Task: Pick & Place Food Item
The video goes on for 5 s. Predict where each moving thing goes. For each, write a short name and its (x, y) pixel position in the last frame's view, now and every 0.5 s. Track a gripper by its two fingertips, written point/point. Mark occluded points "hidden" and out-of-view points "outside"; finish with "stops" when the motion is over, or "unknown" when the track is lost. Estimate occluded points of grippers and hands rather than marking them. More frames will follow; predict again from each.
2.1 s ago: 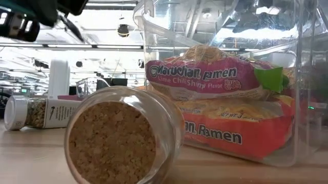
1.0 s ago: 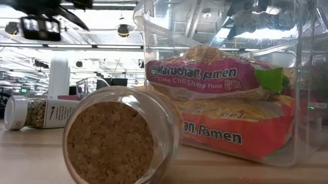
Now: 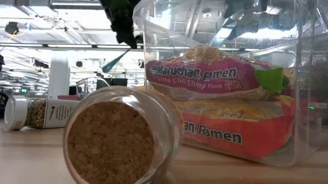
teal spatula: (117, 61) (117, 79) hidden hidden hidden hidden hidden hidden hidden hidden hidden
robot's left gripper: (136, 48)/(136, 48) (133, 73)/(133, 73) (132, 88)/(132, 88) (134, 97)/(134, 97) (133, 97)/(133, 97) (133, 97)/(133, 97) (136, 74)/(135, 73) (120, 25)/(120, 20) (110, 17)/(111, 8) (95, 21)/(99, 7) (67, 34)/(75, 10)
robot's right gripper: (223, 21)/(227, 41) (220, 20)/(225, 40) (218, 18)/(223, 38) (217, 20)/(223, 39) (217, 20)/(223, 39) (217, 20)/(223, 39) (218, 20)/(223, 39) (222, 14)/(224, 35) (223, 12)/(225, 34) (224, 11)/(225, 34) (225, 7)/(225, 32)

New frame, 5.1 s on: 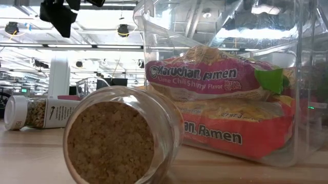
spice jar with white lid: (44, 113) (44, 113) (44, 113) (45, 113) (45, 112) (55, 65) (60, 8) hidden hidden hidden hidden
robot's left gripper: (67, 36)/(76, 10) (62, 76)/(75, 59) (61, 110)/(79, 113) (58, 121)/(77, 127) (68, 124)/(80, 126) (75, 89)/(88, 85) (76, 23)/(92, 11) (161, 27)/(164, 16) (181, 32)/(179, 21) (179, 27)/(177, 17) (182, 25)/(180, 14)
robot's right gripper: (225, 6)/(225, 31) (226, 6)/(225, 31) (227, 5)/(226, 31) (229, 3)/(226, 30) (228, 3)/(225, 29) (228, 3)/(225, 29) (236, 7)/(231, 33) (224, 3)/(220, 27) outside/(202, 12) (186, 9)/(193, 14) (188, 6)/(195, 7)

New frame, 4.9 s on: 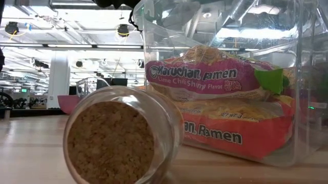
spice jar with white lid: hidden hidden hidden hidden hidden (197, 14) (209, 23) (187, 24) (152, 39) (140, 64) (143, 70)
robot's left gripper: (181, 26)/(180, 15) (183, 24)/(182, 13) (183, 24)/(181, 13) (183, 24)/(181, 13) (182, 26)/(181, 12) (182, 27)/(182, 9) (164, 11)/outside outside (111, 2)/outside (107, 10)/outside (107, 10)/outside
robot's right gripper: (188, 4)/(195, 7) (187, 6)/(193, 4) (189, 6)/(193, 1) (190, 5)/(192, 2) (190, 5)/(193, 3) (198, 6)/(204, 4) (213, 11)/(216, 15) (188, 10)/(190, 18) (154, 13)/(157, 25) (144, 42)/(147, 52) (147, 56)/(149, 62)

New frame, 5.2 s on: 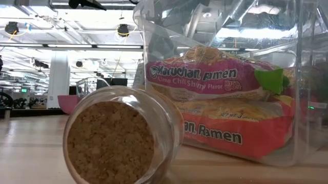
spice jar with white lid: (145, 73) (140, 71) (129, 44) (132, 63) (132, 78) (137, 92) (137, 96) (138, 96) stops
robot's left gripper: (107, 10)/outside (107, 10)/outside (107, 10)/outside (104, 9)/outside (99, 8)/outside stops
robot's right gripper: (148, 55)/(149, 62) (144, 50)/(145, 58) (134, 27)/(135, 36) (131, 45)/(133, 53) (130, 59)/(132, 65) (134, 73)/(136, 79) (134, 76)/(135, 81) (134, 76)/(136, 82) (136, 77)/(138, 82) stops

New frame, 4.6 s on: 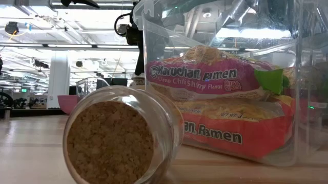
robot's left gripper: (100, 7)/outside (100, 7)/outside (100, 7)/outside (103, 6)/outside (108, 8)/outside (113, 9)/outside (111, 12)/(122, 1) (112, 10)/outside stops
robot's right gripper: (136, 77)/(139, 83) (138, 76)/(141, 83) (143, 43)/(146, 53) (180, 9)/(179, 24) (200, 17)/(200, 28) (214, 42)/(223, 51) (204, 60)/(220, 68) (204, 93)/(220, 97) (203, 105)/(218, 108) (210, 107)/(218, 108) (210, 92)/(212, 93)

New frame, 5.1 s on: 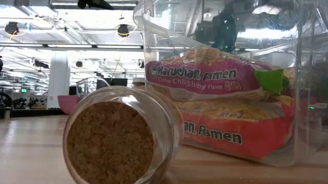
blue ramen packet: hidden hidden hidden hidden hidden hidden hidden (244, 9) (246, 16) (251, 27) (255, 38)
robot's left gripper: (114, 9)/outside (115, 9)/outside (115, 9)/outside (116, 8)/outside (116, 8)/outside (116, 8)/outside (119, 6)/outside (121, 5)/outside (123, 3)/outside stops
robot's right gripper: (212, 90)/(211, 90) (216, 101)/(212, 100) (216, 106)/(212, 105) (221, 115)/(216, 115) (214, 112)/(214, 112) (210, 85)/(210, 85) (218, 57)/(218, 57) (229, 13)/(229, 13) outside outside (263, 15)/(263, 15)

